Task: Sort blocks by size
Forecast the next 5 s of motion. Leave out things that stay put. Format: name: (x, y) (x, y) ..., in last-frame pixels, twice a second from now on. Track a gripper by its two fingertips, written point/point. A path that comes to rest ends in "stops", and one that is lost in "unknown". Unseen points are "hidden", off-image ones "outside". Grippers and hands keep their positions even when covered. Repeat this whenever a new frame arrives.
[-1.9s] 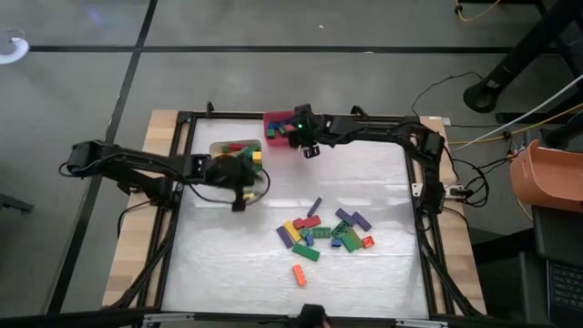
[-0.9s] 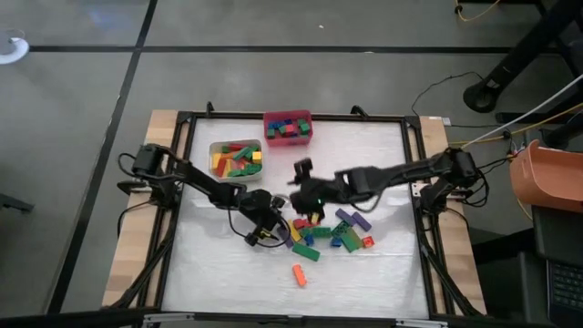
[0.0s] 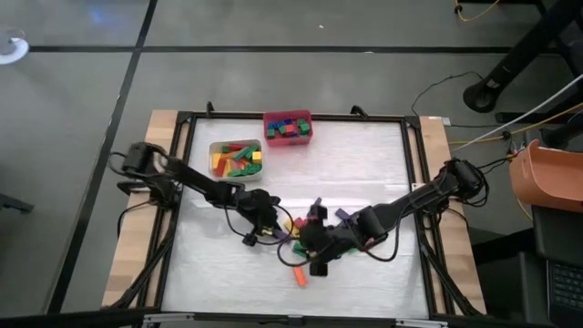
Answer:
long purple block: (282, 235) (251, 186) hidden hidden hidden hidden hidden hidden hidden hidden hidden
robot's left gripper: (280, 233)/(278, 237) (250, 180)/(250, 186) (224, 147)/(227, 153) (222, 143)/(226, 152) (222, 144)/(227, 153) (222, 144)/(227, 153) (222, 144)/(226, 153) (232, 158)/(235, 167) (237, 166)/(239, 175) stops
robot's right gripper: (296, 249)/(296, 235) (295, 272)/(299, 260) (296, 276)/(299, 264) (299, 282)/(304, 270) (300, 282)/(307, 273) (295, 278)/(303, 269) (294, 279)/(301, 271) (282, 262)/(284, 257) (257, 198)/(258, 193) (249, 159)/(251, 153) (247, 164)/(250, 152)

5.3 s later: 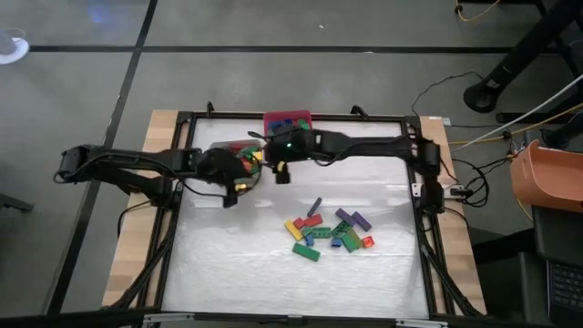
long yellow block: (292, 231) (293, 231) (294, 231) (287, 218) (270, 187) (253, 156) (243, 145) stops
long green block: (306, 252) (306, 252) (306, 252) (306, 252) (306, 252) (306, 252) (306, 252) (306, 252) (306, 252) (296, 234) (279, 203)
robot's left gripper: (252, 179)/(252, 189) (280, 205)/(277, 215) (290, 219)/(287, 228) (292, 225)/(289, 231) (279, 214)/(277, 218) (247, 149)/(248, 154) (233, 143)/(236, 150) (232, 142)/(236, 151) (232, 142)/(236, 151) (232, 139)/(237, 149) (239, 139)/(243, 148)
robot's right gripper: (262, 163)/(261, 149) (303, 158)/(302, 143) (317, 164)/(315, 150) (322, 176)/(320, 163) (314, 216)/(311, 202) (305, 245)/(303, 230) (307, 256)/(306, 241) (311, 263)/(313, 249) (313, 262)/(315, 248) (312, 256)/(314, 248) (281, 244)/(282, 235)

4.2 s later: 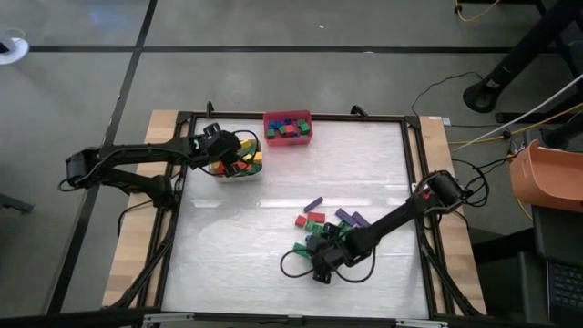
long green block: (306, 252) (289, 221) (273, 190) (256, 159) (254, 160) stops
robot's left gripper: (232, 142)/(236, 151) (236, 137)/(240, 147) (238, 140)/(242, 149) (232, 134)/(236, 144) (231, 134)/(236, 144) (241, 160)/(243, 169) (268, 193)/(266, 203) (290, 207)/(288, 217) (302, 217)/(299, 226) (305, 220)/(302, 229) (302, 223)/(299, 231)
robot's right gripper: (312, 261)/(315, 247) (305, 258)/(307, 251) (272, 214)/(273, 206) (257, 165)/(259, 158) (249, 161)/(252, 153) (255, 165)/(257, 151) (291, 172)/(290, 157) (312, 193)/(309, 179) (314, 207)/(311, 192) (315, 215)/(311, 200) (317, 229)/(312, 214)

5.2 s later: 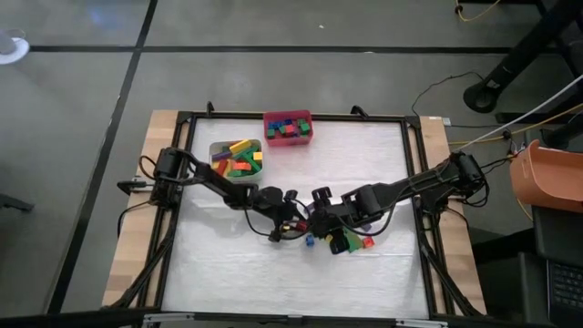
small red block: (302, 225) (295, 193) (288, 162) (281, 130) (280, 135) stops
robot's left gripper: (301, 225)/(298, 234) (300, 225)/(296, 236) (301, 210)/(299, 216) (281, 128)/(283, 135) (274, 120)/(277, 129) (274, 121)/(279, 131) (277, 129)/(281, 139) stops
robot's right gripper: (317, 231)/(312, 216) (317, 231)/(312, 216) (315, 234)/(312, 218) (311, 227)/(309, 212) (307, 230)/(302, 216) (310, 232)/(301, 220) (314, 231)/(306, 219) (312, 229)/(306, 222) (308, 227)/(308, 226) (307, 225)/(306, 224) (309, 231)/(304, 223)

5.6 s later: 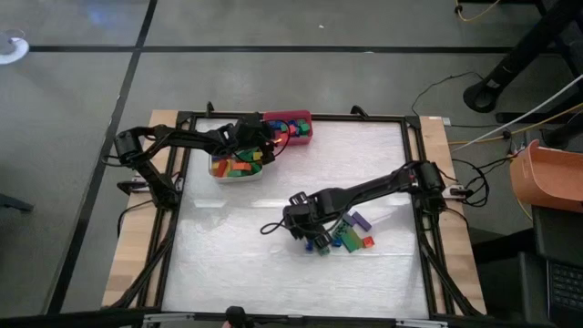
robot's left gripper: (276, 132)/(280, 142) (274, 134)/(277, 145) (274, 135)/(277, 145) (274, 135)/(277, 145) (274, 135)/(277, 145) (273, 135)/(277, 145) (272, 132)/(275, 142) (249, 128)/(253, 140) (253, 162)/(254, 173) (274, 189)/(273, 201) (295, 220)/(292, 232)
robot's right gripper: (306, 230)/(301, 220) (314, 238)/(305, 231) (315, 236)/(306, 230) (316, 236)/(306, 230) (312, 240)/(303, 234) (305, 243)/(298, 238) (297, 234)/(293, 230) (284, 166)/(281, 162) (291, 124)/(289, 118) (294, 124)/(292, 113) (309, 129)/(308, 116)

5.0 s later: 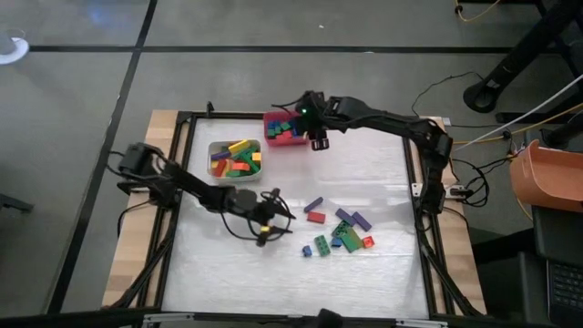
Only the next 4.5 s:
small blue block: (307, 251) (307, 251) (306, 251) (306, 253) (305, 253) (308, 250) (312, 210) (305, 173) (296, 139) (293, 125)
robot's left gripper: (295, 220)/(292, 232) (308, 250)/(302, 261) (312, 247)/(305, 258) (308, 249)/(300, 258) (306, 252)/(302, 257) (307, 251)/(303, 255) (313, 213)/(311, 219) (296, 135)/(297, 141) (281, 119)/(284, 126) (280, 123)/(284, 133)
robot's right gripper: (309, 129)/(308, 116) (312, 162)/(307, 149) (314, 190)/(307, 178) (316, 210)/(308, 197) (318, 222)/(312, 208) (321, 236)/(315, 221) (342, 235)/(338, 221) (340, 243)/(336, 229) (335, 247)/(331, 233) (333, 252)/(331, 238)

